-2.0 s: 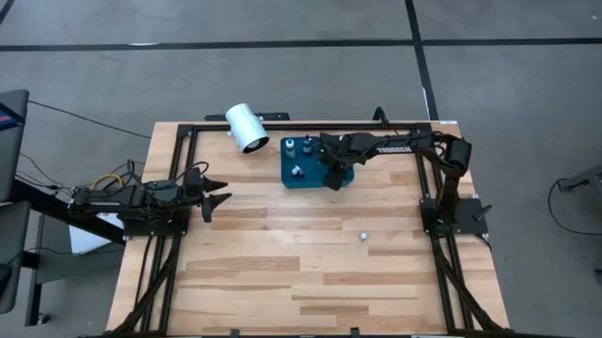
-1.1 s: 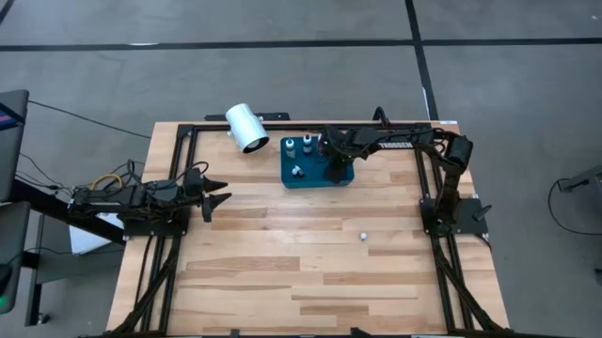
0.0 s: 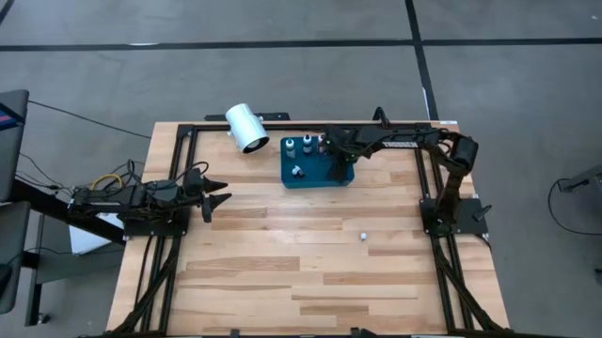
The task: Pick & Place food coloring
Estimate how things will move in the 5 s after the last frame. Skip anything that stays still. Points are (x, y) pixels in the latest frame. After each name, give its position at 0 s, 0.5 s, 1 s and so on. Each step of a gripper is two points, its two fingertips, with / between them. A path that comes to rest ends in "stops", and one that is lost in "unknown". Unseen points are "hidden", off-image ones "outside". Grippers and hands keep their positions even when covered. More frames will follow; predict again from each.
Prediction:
small white bottle cap: (363, 237) (363, 237) (363, 237) (363, 237) (363, 237) (363, 237) (363, 237) hidden hidden hidden (335, 198)
robot's right gripper: (338, 167)/(342, 159) (353, 163)/(357, 155) (373, 217)/(374, 207) (375, 235)/(376, 225) (370, 242)/(371, 231) (365, 237)/(366, 225) (363, 241)/(364, 230) (359, 243)/(360, 233) (361, 242)/(362, 234) (362, 238)/(363, 235) (341, 204)/(341, 201)

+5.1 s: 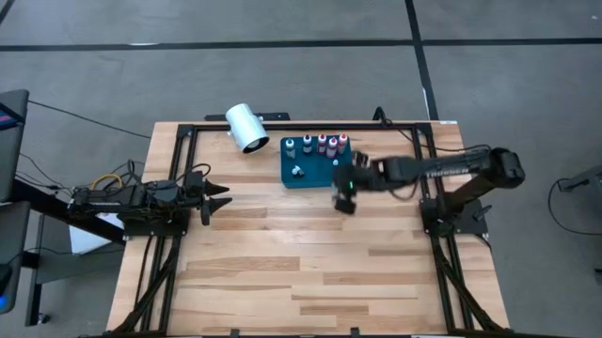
small white bottle cap: (335, 198) hidden hidden hidden hidden hidden (333, 175) stops
robot's right gripper: (337, 189)/(338, 186) (332, 160)/(333, 158) (331, 171)/(332, 169) (333, 172)/(334, 169) (332, 175)/(334, 170) (332, 159)/(335, 154) (355, 145)/(358, 139) (378, 167)/(381, 162) (371, 189)/(372, 184) (390, 187)/(390, 182) (389, 194)/(388, 188)

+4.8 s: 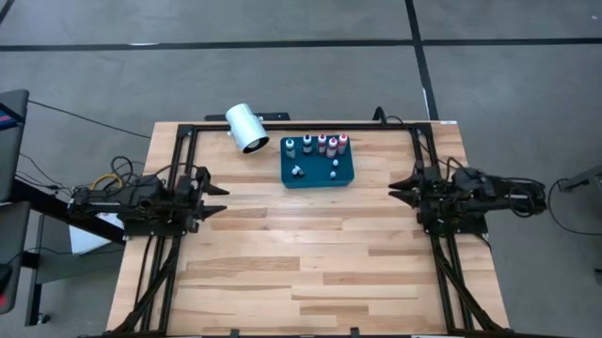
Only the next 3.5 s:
robot's right gripper: (389, 193)/(388, 187) (386, 196)/(385, 190) (379, 207)/(378, 202) stops

